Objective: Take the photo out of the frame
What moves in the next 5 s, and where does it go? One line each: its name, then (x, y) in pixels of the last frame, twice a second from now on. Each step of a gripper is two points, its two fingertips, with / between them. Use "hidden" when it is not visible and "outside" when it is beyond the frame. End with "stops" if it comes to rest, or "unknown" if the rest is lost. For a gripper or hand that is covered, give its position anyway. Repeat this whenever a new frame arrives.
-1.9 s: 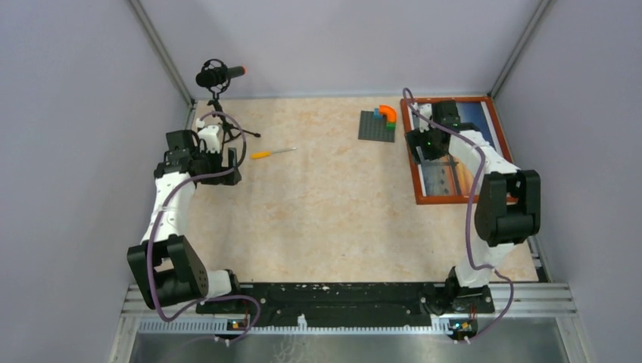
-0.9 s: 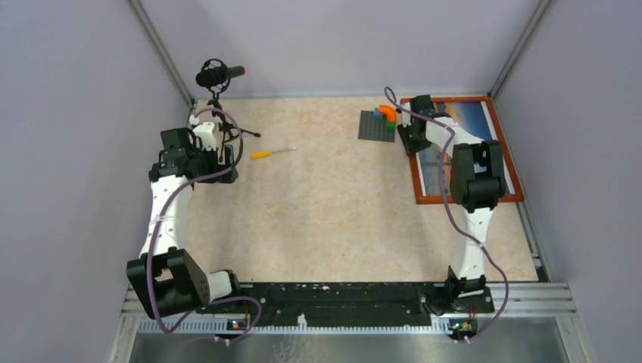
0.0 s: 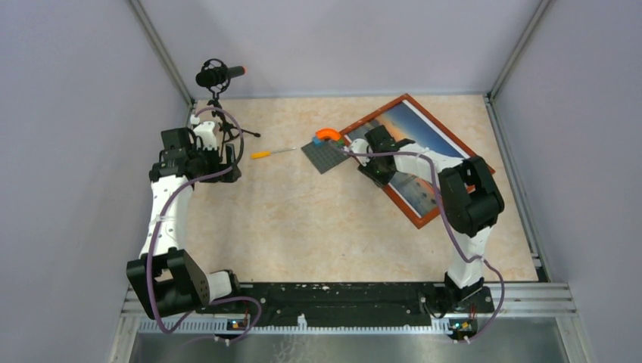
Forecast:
wooden picture frame with sunset photo: (413, 154) (372, 162) (340, 171) (342, 175) (344, 179) (346, 180) (355, 182) (362, 183) stops
grey baseplate with orange arch and bricks: (326, 151) (288, 195) (259, 232) (258, 235) stops
robot's left gripper: (214, 173)/(240, 174) (218, 169)/(243, 171) (227, 171)/(250, 176) (256, 184)/(277, 190) (265, 184)/(286, 187) (277, 181)/(296, 186) (293, 181)/(310, 188) (315, 174)/(328, 194) (373, 212)/(370, 236) (379, 221)/(376, 236) (378, 229)/(378, 229)
robot's right gripper: (378, 184)/(381, 179) (357, 203)/(358, 197) (343, 217)/(343, 211) (353, 232)/(356, 217) (393, 193)/(408, 184) (412, 189)/(430, 188) (418, 190)/(436, 191) (431, 186)/(449, 190) (435, 186)/(451, 194) (432, 192)/(445, 201) (429, 196)/(442, 205)

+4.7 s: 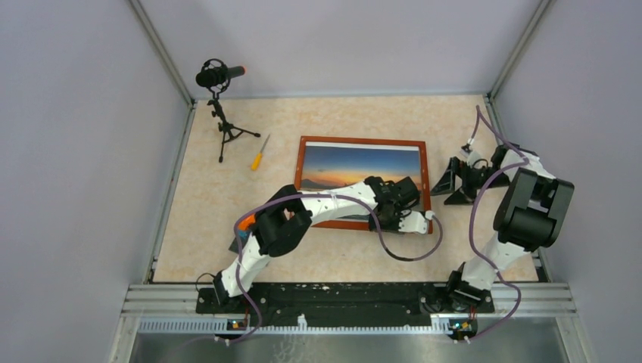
wooden picture frame with sunset photo: (362, 183) (368, 182) (372, 181) (373, 181) (371, 181) (377, 175) (395, 151) (425, 109) (443, 78) (392, 102) (375, 138)
robot's left gripper: (378, 225)/(377, 231) (380, 227)/(380, 228) (385, 223)/(385, 226) (385, 223)/(385, 226) (385, 224)/(385, 226) (381, 191)/(383, 219) (338, 149)/(353, 173) (320, 145)/(338, 164) (295, 137)/(317, 148) (287, 134)/(308, 141) (276, 137)/(295, 138)
robot's right gripper: (431, 193)/(444, 202) (429, 196)/(441, 205) (428, 196)/(436, 208) (414, 197)/(416, 208) (414, 200)/(414, 203) (418, 195)/(419, 197) (437, 167)/(440, 169) (462, 124)/(465, 125) (473, 104)/(478, 102) (422, 116)/(425, 111) (404, 160)/(405, 155)

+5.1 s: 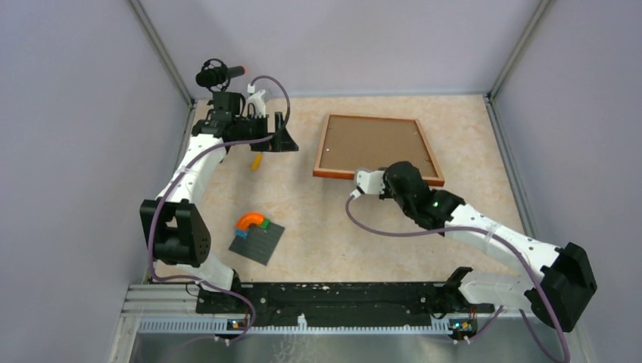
wooden picture frame with sunset photo: (376, 147) (370, 159) (362, 164) (357, 169) (356, 170) (356, 170) (356, 170) (356, 170) (362, 173) (379, 193) (380, 195)
robot's left gripper: (279, 147)/(297, 147) (278, 150)/(296, 150) (277, 153)/(296, 153) (277, 156)/(295, 157) (277, 156)/(295, 157) (281, 169)/(300, 173) (296, 179)/(312, 184) (304, 161)/(317, 166) (315, 161)/(318, 163) (339, 161)/(341, 164) (325, 148)/(333, 163)
robot's right gripper: (401, 171)/(402, 166) (394, 203)/(395, 194) (378, 213)/(380, 194) (363, 223)/(365, 197) (355, 241)/(356, 213) (355, 187)/(369, 163) (395, 165)/(416, 153) (404, 161)/(427, 152) (421, 158)/(446, 152) (424, 162)/(445, 156) (419, 142)/(438, 136)

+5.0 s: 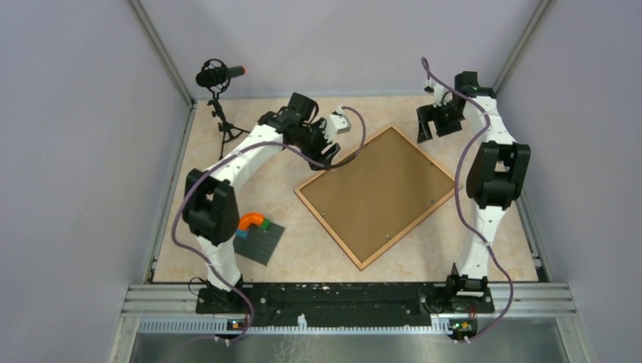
wooden picture frame with sunset photo: (380, 195) (380, 195) (382, 195) (378, 197) (365, 196) stops
orange-handled screwdriver: hidden (260, 153) (260, 153) hidden (260, 153) (260, 153) (260, 153) (273, 149) (296, 161) (312, 181) (318, 186)
robot's left gripper: (322, 153)/(330, 169) (293, 213)/(300, 229) (300, 201)/(307, 215) (293, 177)/(302, 189) (291, 155)/(304, 166) (247, 152)/(262, 158) (248, 165)/(259, 169) (266, 168)/(266, 168) (295, 172)/(295, 172) (309, 191)/(309, 191) (310, 186)/(312, 184)
robot's right gripper: (419, 142)/(437, 136) (413, 157)/(430, 153) (416, 172)/(433, 167) (422, 198)/(439, 193) (419, 209)/(435, 206) (428, 155)/(448, 148) (414, 140)/(433, 131) (401, 148)/(416, 128) (356, 177)/(355, 145) (331, 191)/(323, 170) (328, 178)/(328, 178)

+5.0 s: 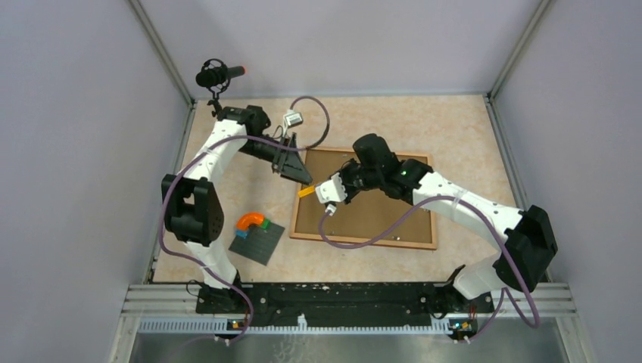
orange-handled screwdriver: (318, 187) (333, 139) (334, 142) (334, 146) (335, 151) (335, 155) (335, 155) (318, 151) hidden hidden hidden
robot's left gripper: (309, 182)/(311, 179) (270, 104)/(280, 114) (312, 115)/(317, 124) (323, 142)/(327, 147) (327, 152)/(329, 153) (328, 154)/(330, 155) (330, 154)/(331, 154) (317, 148)/(319, 149) (301, 154)/(304, 157) (301, 166)/(303, 169) (300, 167)/(302, 170)
robot's right gripper: (329, 179)/(329, 178) (340, 138)/(340, 138) (331, 132)/(331, 132) (325, 145)/(325, 144) (328, 151)/(328, 151) (329, 157)/(330, 156) (330, 157)/(330, 157) (344, 159)/(354, 137) (395, 164)/(413, 158) (410, 188)/(427, 188) (414, 195)/(431, 196)

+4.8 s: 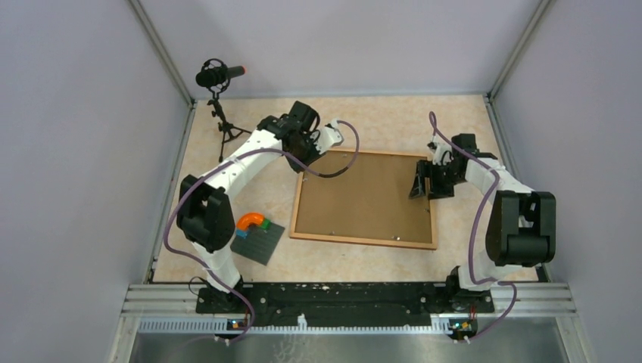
robot's left gripper: (302, 167)/(303, 170) (301, 167)/(302, 170) (302, 168)/(304, 171) (302, 167)/(304, 170) (303, 170)/(305, 173) (305, 175)/(306, 179) (305, 178)/(307, 181) (303, 179)/(305, 182) (305, 183)/(307, 186) (306, 181)/(308, 184) (301, 187)/(302, 190)
robot's right gripper: (411, 196)/(428, 197) (421, 193)/(438, 194) (422, 200)/(438, 201) (421, 202)/(435, 204) (420, 202)/(434, 204) (419, 202)/(433, 204) (420, 200)/(434, 203) (418, 200)/(430, 203) (414, 185)/(425, 188) (387, 153)/(398, 146) (368, 156)/(379, 148)

